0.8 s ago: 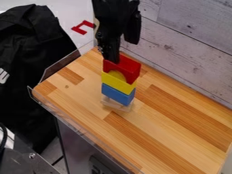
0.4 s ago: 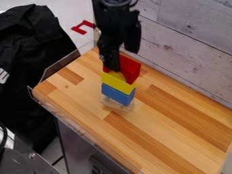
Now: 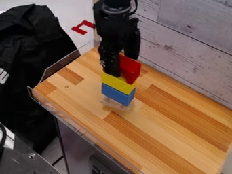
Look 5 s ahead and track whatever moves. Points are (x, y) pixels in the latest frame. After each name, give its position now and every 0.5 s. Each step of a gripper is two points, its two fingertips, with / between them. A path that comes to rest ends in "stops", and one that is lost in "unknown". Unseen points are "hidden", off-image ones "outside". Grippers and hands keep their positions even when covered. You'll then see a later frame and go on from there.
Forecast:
red arch block: (122, 69) (120, 64) (130, 60) (154, 67) (165, 100) (159, 113) (160, 116) (161, 120) (160, 121) (161, 122) (165, 125)
black robot gripper: (116, 77)/(133, 59) (116, 74)/(130, 59) (126, 71)/(140, 59) (145, 75)/(165, 68) (152, 106)/(178, 109) (146, 117)/(170, 122) (147, 121)/(171, 126) (149, 125)/(171, 129) (148, 126)/(170, 131) (149, 127)/(171, 133) (152, 129)/(174, 136)

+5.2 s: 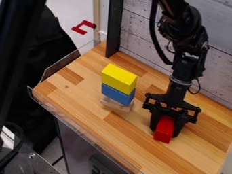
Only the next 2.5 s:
black robot gripper: (153, 131)/(174, 137) (151, 105)/(182, 109) (148, 86)/(185, 89) (142, 78)/(179, 82) (137, 70)/(173, 74) (133, 64)/(168, 68)

